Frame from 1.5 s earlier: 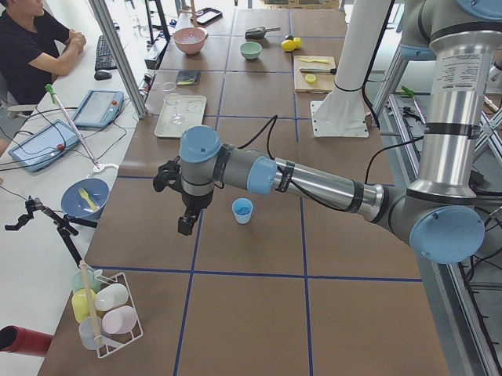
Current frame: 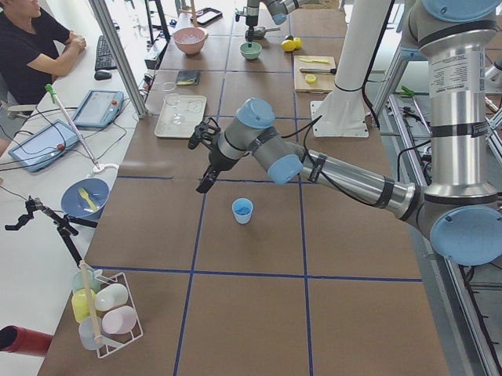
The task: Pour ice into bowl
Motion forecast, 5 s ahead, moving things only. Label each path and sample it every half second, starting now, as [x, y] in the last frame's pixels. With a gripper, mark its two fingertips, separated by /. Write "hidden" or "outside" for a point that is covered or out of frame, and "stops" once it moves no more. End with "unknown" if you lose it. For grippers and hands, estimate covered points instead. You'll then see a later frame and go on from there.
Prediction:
light blue cup: [242, 211] [242, 211] [242, 211] [242, 211] [242, 211] [242, 211] [242, 211] [242, 210] [239, 204] [236, 198] [233, 191]
green bowl: [250, 50] [250, 50] [250, 48] [246, 48] [238, 51] [237, 62] [238, 65] [239, 68] [241, 72] [243, 76] [245, 83]
left gripper: [200, 193]/[202, 190] [212, 196]/[210, 192] [225, 196]/[220, 192] [238, 201]/[233, 193] [250, 213]/[249, 193] [255, 223]/[255, 200] [249, 222]/[250, 199] [243, 221]/[245, 198] [240, 214]/[242, 193] [237, 208]/[239, 187] [233, 202]/[236, 181]
right gripper: [250, 46]/[250, 42] [251, 48]/[251, 43] [251, 45]/[251, 41] [248, 45]/[248, 41] [242, 48]/[242, 44] [242, 59]/[242, 55] [244, 61]/[244, 57] [245, 64]/[245, 60] [246, 68]/[246, 64] [247, 72]/[247, 68] [248, 79]/[248, 75]

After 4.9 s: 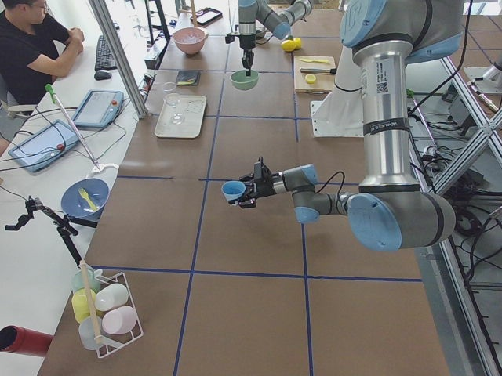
light blue cup: [234, 192] [227, 183] [222, 179] [223, 173] [227, 164] [232, 155] [246, 147] [247, 142] [248, 138] [248, 133] [247, 130]
green bowl: [245, 79] [246, 107] [250, 127] [251, 132] stops
left gripper: [234, 203]/[237, 183] [225, 194]/[231, 173] [219, 190]/[226, 170] [220, 183]/[228, 165] [223, 173]/[232, 156] [228, 162]/[237, 148] [240, 151]/[249, 142] [242, 143]/[250, 140] [242, 135]/[251, 139] [242, 128]/[251, 139] [243, 123]/[251, 137]
right gripper: [248, 75]/[248, 71] [249, 103]/[249, 98] [251, 122]/[251, 117] [249, 116]/[249, 111] [243, 101]/[244, 96] [239, 87]/[239, 82] [241, 76]/[242, 71] stops

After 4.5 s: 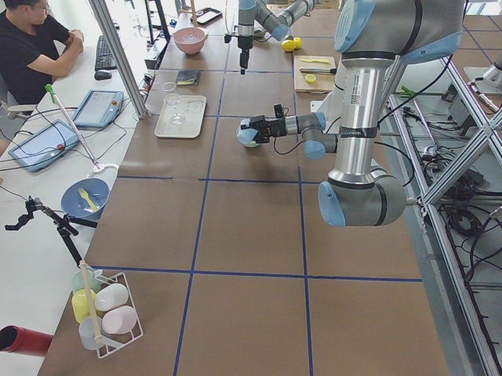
light blue cup: [248, 133] [247, 130] [247, 128] [247, 125] [247, 122] [246, 121] [242, 124] [230, 132] [219, 140] [215, 146] [211, 151]
left gripper: [242, 128]/[251, 139] [243, 123]/[251, 138] [244, 118]/[250, 136] [243, 115]/[250, 133] [243, 112]/[250, 130] [241, 112]/[249, 129] [237, 115]/[246, 132] [225, 124]/[234, 138] [213, 134]/[223, 144] [207, 144]/[217, 145] [202, 154]/[211, 146]
right gripper: [242, 74]/[243, 70] [242, 74]/[243, 69] [242, 74]/[243, 69] [243, 74]/[243, 69] [243, 74]/[244, 69] [243, 78]/[243, 73] [241, 90]/[241, 84] [241, 101]/[242, 96] [244, 112]/[245, 107] [248, 120]/[248, 115] [251, 129]/[251, 124]

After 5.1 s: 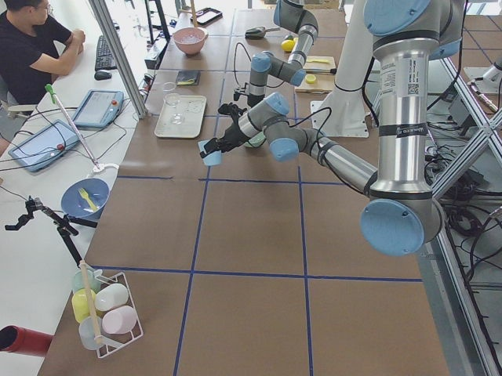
light blue cup: [210, 152] [210, 160] [210, 168] [211, 177] [221, 187] [230, 198] [238, 206] [239, 208] stops
green bowl: [251, 136] [250, 133] [248, 131] [247, 127] [242, 109] [237, 91] [235, 74] [238, 67] [240, 64] [246, 60] [251, 54]
left gripper: [202, 155]/[210, 146] [203, 165]/[211, 154] [204, 176]/[212, 161] [207, 186]/[214, 169] [217, 197]/[224, 179] [228, 208]/[233, 189] [236, 217]/[241, 197] [238, 219]/[242, 198] [239, 218]/[242, 197] [239, 211]/[240, 190] [232, 204]/[234, 184]
right gripper: [252, 130]/[252, 125] [251, 128]/[251, 124] [250, 127]/[250, 122] [248, 124]/[248, 119] [244, 105]/[244, 101] [239, 87]/[239, 83] [236, 71]/[236, 67] [239, 63]/[239, 59] [241, 61]/[241, 57] [245, 57]/[245, 53] [250, 50]/[250, 46]

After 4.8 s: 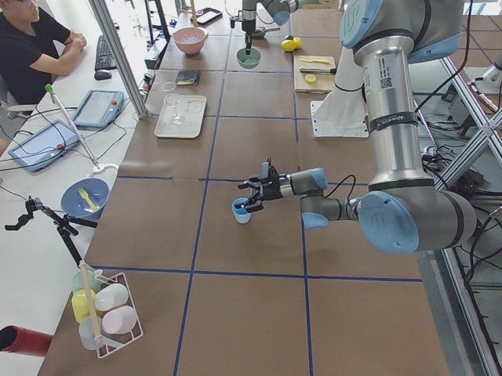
green bowl: [249, 58] [254, 48] [255, 46] [252, 49] stops
left gripper: [239, 208]/[238, 186] [222, 200]/[227, 182] [212, 198]/[220, 181] [209, 200]/[218, 185] [208, 208]/[215, 196] [201, 220]/[206, 214] [201, 241]/[204, 236] [203, 263]/[206, 258] [214, 280]/[217, 276] stops
right gripper: [248, 54]/[248, 50] [253, 45]/[253, 41] [254, 42]/[254, 38] [252, 44]/[252, 39] [250, 37]/[250, 33] [248, 29]/[248, 25] outside outside outside outside outside

